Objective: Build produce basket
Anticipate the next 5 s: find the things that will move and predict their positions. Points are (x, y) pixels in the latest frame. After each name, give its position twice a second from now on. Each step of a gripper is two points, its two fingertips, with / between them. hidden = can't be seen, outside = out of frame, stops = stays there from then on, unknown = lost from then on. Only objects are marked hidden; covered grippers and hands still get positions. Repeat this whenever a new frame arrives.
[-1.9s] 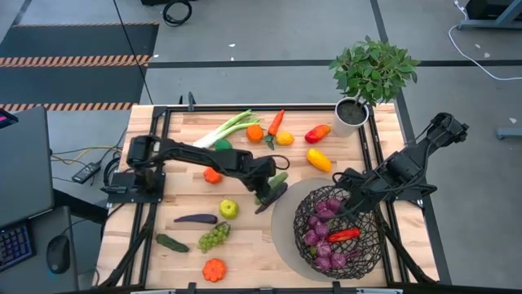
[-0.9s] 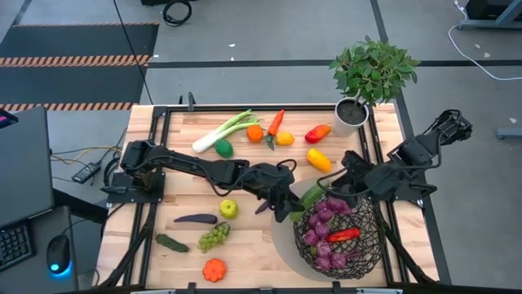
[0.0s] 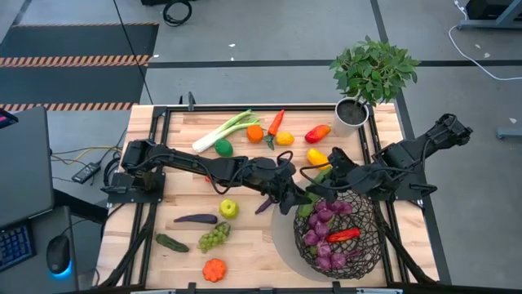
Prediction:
light green cucumber: (315, 193) (325, 198) (340, 229) (342, 236) (344, 242) (345, 247) stops
green apple: (229, 209) (229, 209) (229, 209) (229, 209) (229, 209) (229, 209) (229, 209) (230, 210) (233, 211) (274, 204) (307, 196)
robot's left gripper: (309, 195)/(311, 200) (297, 184)/(302, 191) (276, 178)/(280, 187) (238, 196)/(243, 207) (225, 194)/(232, 206) (223, 193)/(235, 210) (222, 202)/(236, 218) (222, 202)/(234, 218) (227, 204)/(237, 219) (261, 197)/(269, 213) (304, 182)/(306, 203)
robot's right gripper: (307, 189)/(315, 181) (322, 200)/(327, 194) (343, 220)/(350, 212) (332, 212)/(344, 200) (320, 211)/(331, 197) (321, 216)/(330, 200) (323, 217)/(332, 200) (324, 217)/(333, 201) (328, 219)/(338, 203) (337, 216)/(348, 202) (326, 197)/(333, 191)

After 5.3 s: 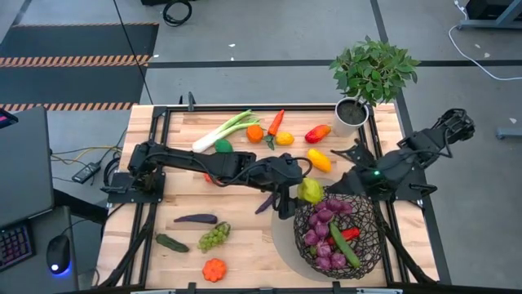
green apple: (310, 191) (316, 192) (316, 189) (316, 186) (325, 190) (340, 206) (339, 224) (335, 232) stops
robot's left gripper: (308, 179)/(311, 201) (314, 184)/(318, 205) (315, 183)/(319, 204) (314, 184)/(319, 205) (299, 178)/(303, 198) (282, 170)/(287, 190) (259, 179)/(265, 199) (242, 189)/(247, 210) (225, 204)/(234, 224) (212, 230)/(220, 248) (205, 231)/(212, 247)
robot's right gripper: (324, 192)/(330, 189) (315, 196)/(325, 192) (311, 190)/(323, 187) (311, 187)/(323, 185) (321, 192)/(333, 187) (341, 214)/(353, 206) (352, 219)/(365, 205) (336, 211)/(347, 196) (329, 236)/(337, 217) (326, 244)/(334, 226) (322, 241)/(334, 228)

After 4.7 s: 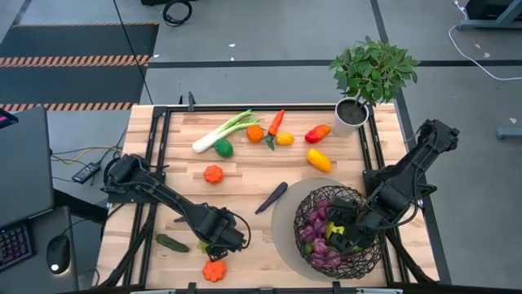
bunch of green grapes: (214, 238) (214, 237) (221, 232) (249, 220) (272, 208) (277, 203) (279, 196) (282, 196) (284, 199) (306, 207) (334, 218)
robot's left gripper: (206, 228)/(213, 245) (206, 232)/(213, 247) (213, 236)/(217, 245) (246, 235)/(249, 242) (275, 221)/(277, 227) (282, 215)/(283, 219) (285, 199)/(288, 205) (286, 199)/(288, 205) (283, 203)/(284, 212) (273, 208)/(275, 215) (271, 208)/(275, 215)
robot's right gripper: (326, 243)/(335, 226) (319, 240)/(331, 229) (315, 240)/(330, 235) (306, 232)/(320, 230) (284, 209)/(294, 204) (277, 198)/(286, 191) (274, 195)/(283, 189) (276, 191)/(281, 187) (280, 194)/(285, 191) (319, 205)/(324, 201) (352, 221)/(358, 212)

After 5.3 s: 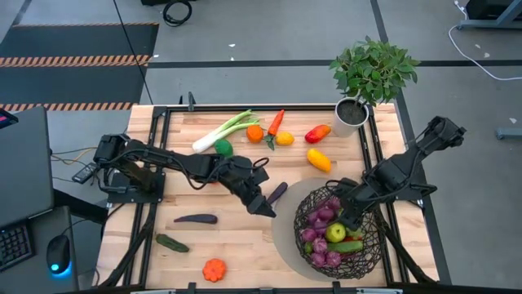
purple eggplant: (197, 219) (197, 219) (197, 219) (197, 219) (200, 220) (209, 218) (234, 202) (259, 185) (274, 179) stops
robot's left gripper: (272, 209)/(276, 215) (256, 209)/(264, 218) (194, 212)/(198, 230) (183, 214)/(186, 231) (186, 213)/(189, 227) (202, 229)/(202, 231) (245, 211)/(246, 214) (271, 187)/(272, 189) (271, 185)/(273, 187) (271, 189)/(272, 191) (271, 189)/(272, 191)
robot's right gripper: (347, 223)/(357, 209) (329, 221)/(341, 206) (323, 217)/(334, 202) (321, 218)/(332, 205) (320, 217)/(332, 205) (314, 209)/(328, 198) (292, 202)/(299, 192) (283, 183)/(292, 173) (260, 185)/(269, 176) (263, 177)/(271, 168) (264, 176)/(273, 167)

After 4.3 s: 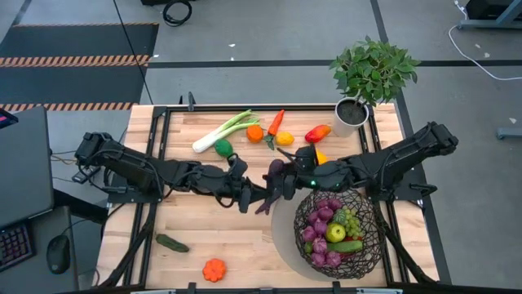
purple eggplant: (273, 185) (274, 183) (275, 182) (288, 206) (343, 238) (356, 243) (346, 246) stops
robot's left gripper: (270, 190)/(272, 192) (271, 189)/(272, 191) (270, 189)/(272, 192) (256, 190)/(262, 197) (252, 195)/(257, 204) (252, 191)/(258, 199) (254, 189)/(261, 197) (261, 203)/(268, 213) (263, 197)/(270, 209) (263, 199)/(270, 207) (264, 207)/(266, 209)
robot's right gripper: (263, 177)/(272, 167) (263, 178)/(272, 169) (267, 175)/(272, 169) (280, 204)/(284, 199) (335, 236)/(339, 229) (351, 237)/(360, 227) (341, 234)/(355, 220) (332, 243)/(345, 231) (339, 258)/(350, 246) (337, 256)/(349, 243) (331, 252)/(343, 241)

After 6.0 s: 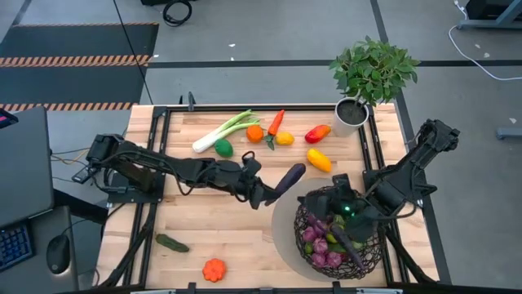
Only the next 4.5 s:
purple eggplant: (286, 183) (287, 183) (292, 183) (307, 193) (328, 210) (345, 224) (347, 227) stops
robot's left gripper: (279, 194)/(280, 195) (283, 196)/(283, 197) (283, 196)/(284, 198) (277, 204)/(280, 209) (276, 205)/(277, 212) (273, 213)/(275, 219) (269, 227)/(271, 233) (263, 213)/(267, 220) (230, 230)/(233, 235) (209, 249)/(212, 260)
robot's right gripper: (298, 198)/(308, 194) (281, 187)/(291, 180) (279, 184)/(287, 177) (282, 194)/(284, 190) (319, 240)/(321, 236) (349, 240)/(352, 235) (352, 232)/(356, 225) (356, 231)/(362, 223) (354, 232)/(361, 220) (331, 219)/(338, 207)

